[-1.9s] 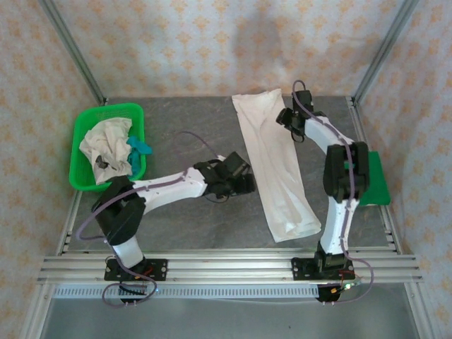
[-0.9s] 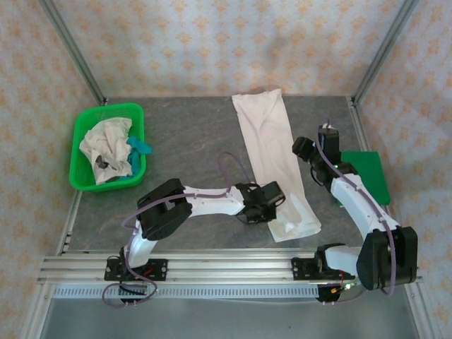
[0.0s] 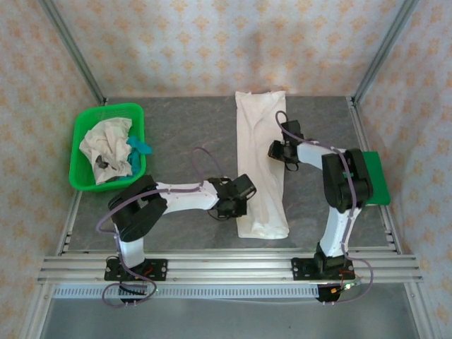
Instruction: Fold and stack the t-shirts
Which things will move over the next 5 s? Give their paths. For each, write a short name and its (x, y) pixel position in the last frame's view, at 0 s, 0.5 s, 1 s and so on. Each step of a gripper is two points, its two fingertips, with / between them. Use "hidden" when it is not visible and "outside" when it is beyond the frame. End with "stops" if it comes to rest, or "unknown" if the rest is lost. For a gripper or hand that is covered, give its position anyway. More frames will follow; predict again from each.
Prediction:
cream t-shirt: (261, 163) (250, 160) (248, 160) (248, 160) (247, 160) (247, 160) (247, 160) (246, 160) (246, 160) (246, 160) (241, 160)
robot's left gripper: (238, 212)/(238, 212) (219, 207)/(219, 207) (208, 195)/(231, 195) (226, 199)/(243, 207) (214, 200)/(231, 207) (197, 197)/(216, 200) (193, 210)/(213, 209) (195, 211)/(213, 210) (199, 214)/(216, 212) (212, 219)/(227, 217) (218, 224)/(218, 224)
robot's right gripper: (273, 152)/(280, 154) (259, 145)/(266, 147) (265, 144)/(277, 148) (273, 143)/(286, 147) (273, 147)/(286, 150) (256, 146)/(268, 149) (233, 146)/(243, 148) (223, 141)/(230, 143) (245, 136)/(257, 139) (268, 133)/(275, 136) (270, 131)/(271, 131)

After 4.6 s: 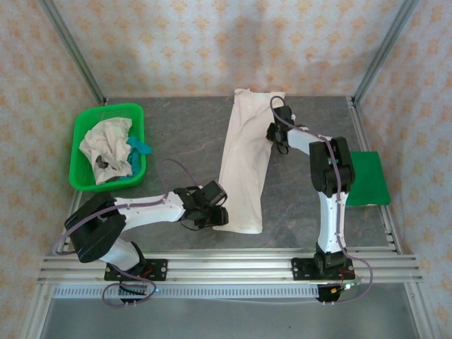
cream t-shirt: (246, 160) (238, 160) (230, 161) stops
robot's left gripper: (213, 222)/(224, 220) (216, 225)/(216, 225) (207, 229)/(207, 229) (202, 230)/(203, 230) (194, 224)/(206, 221) (189, 224)/(205, 220) (189, 226)/(207, 221) stops
robot's right gripper: (271, 134)/(277, 136) (268, 130)/(268, 130) (250, 129)/(250, 129) (255, 134)/(267, 137) (263, 145)/(284, 154) (246, 200)/(261, 207) (236, 222)/(248, 228) (238, 225)/(249, 231) (242, 229)/(251, 234) (241, 229)/(250, 234) (237, 228)/(247, 233)

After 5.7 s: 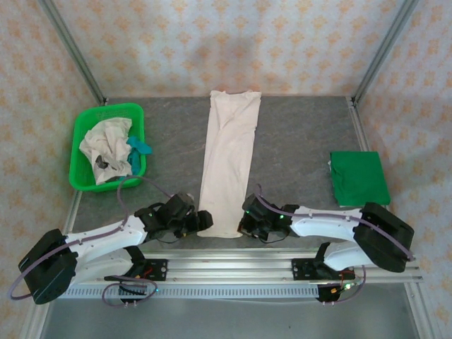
cream t-shirt: (228, 162) (228, 162) (229, 162) (231, 157) (233, 151) (234, 145) (234, 143) (234, 140) stops
robot's left gripper: (194, 227)/(210, 222) (201, 227)/(213, 223) (205, 226)/(205, 226) (216, 227)/(216, 227) (215, 194)/(215, 194) (217, 166)/(217, 166) (216, 152)/(216, 152) (217, 149)/(217, 149) (219, 146)/(219, 146) (218, 146)/(218, 146) (214, 150)/(226, 146)
robot's right gripper: (241, 230)/(241, 230) (240, 228)/(240, 228) (241, 228)/(241, 228) (255, 229)/(255, 229) (252, 188)/(252, 188) (252, 162)/(252, 162) (251, 152)/(251, 152) (248, 148)/(248, 148) (251, 146)/(251, 146) (250, 143)/(251, 143) (247, 141)/(258, 146)

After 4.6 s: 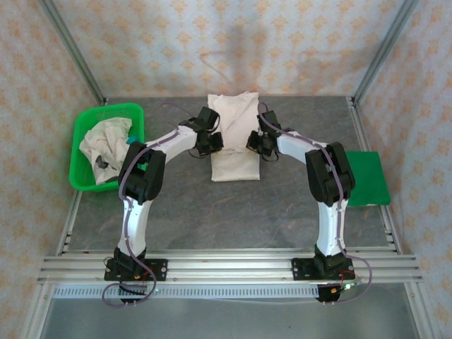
cream t-shirt: (234, 137) (234, 137) (234, 136) (234, 136) (234, 135) (235, 141) (237, 152) (240, 160) stops
robot's left gripper: (217, 148)/(217, 148) (211, 150)/(229, 143) (184, 155)/(206, 147) (175, 168)/(197, 159) (194, 165)/(214, 157) (219, 165)/(226, 162) (218, 184)/(225, 182) (206, 187)/(221, 183) (170, 172)/(189, 162) (167, 175)/(186, 165) (167, 177)/(186, 167)
robot's right gripper: (250, 146)/(251, 146) (247, 136)/(259, 142) (225, 145)/(236, 150) (224, 132)/(234, 137) (234, 120)/(245, 124) (239, 130)/(250, 134) (242, 148)/(253, 150) (247, 154)/(263, 155) (233, 199)/(243, 179) (232, 216)/(235, 201) (231, 210)/(232, 203)

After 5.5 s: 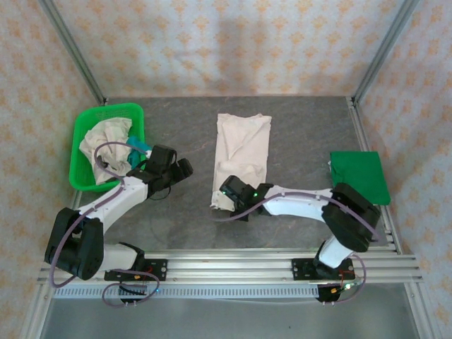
cream t-shirt: (241, 163) (239, 184) (240, 184) (241, 181) (242, 175) (241, 170) (241, 164) (242, 161) (242, 161) (239, 162) (235, 163)
robot's left gripper: (168, 178)/(187, 168) (186, 180)/(203, 171) (211, 180)/(215, 178) (216, 180)/(216, 180) (216, 178)/(216, 178) (215, 176)/(215, 176) (216, 174)/(216, 174) (216, 173)/(216, 173) (216, 173)/(216, 173) (215, 174)/(215, 174) (200, 179)/(208, 175)
robot's right gripper: (234, 206)/(234, 206) (236, 228)/(236, 228) (239, 218)/(239, 218) (242, 210)/(242, 210) (240, 177)/(240, 177) (238, 156)/(238, 156) (236, 140)/(236, 140) (237, 137)/(237, 137) (238, 139)/(238, 139) (237, 146)/(245, 128) (240, 138)/(259, 130)

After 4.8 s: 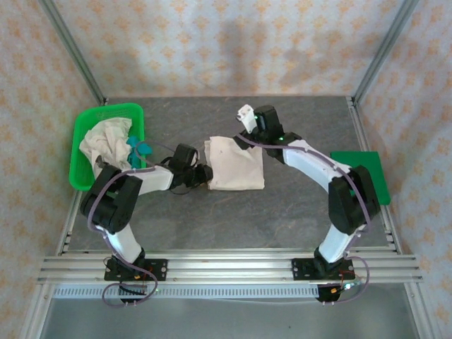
robot's left gripper: (207, 178)/(212, 176) (197, 176)/(208, 172) (219, 182)/(223, 181) (216, 186)/(221, 184) (216, 165)/(227, 163) (209, 158)/(217, 156) (206, 155)/(219, 151) (194, 167)/(215, 161) (201, 173)/(215, 169) (202, 174)/(212, 171) (202, 174)/(212, 171)
robot's right gripper: (238, 135)/(255, 121) (238, 143)/(257, 137) (239, 147)/(258, 142) (255, 129)/(274, 127) (250, 142)/(261, 143) (255, 153)/(258, 153) (255, 149)/(271, 153) (253, 154)/(270, 162) (252, 159)/(269, 165) (245, 161)/(258, 164) (242, 163)/(254, 165)

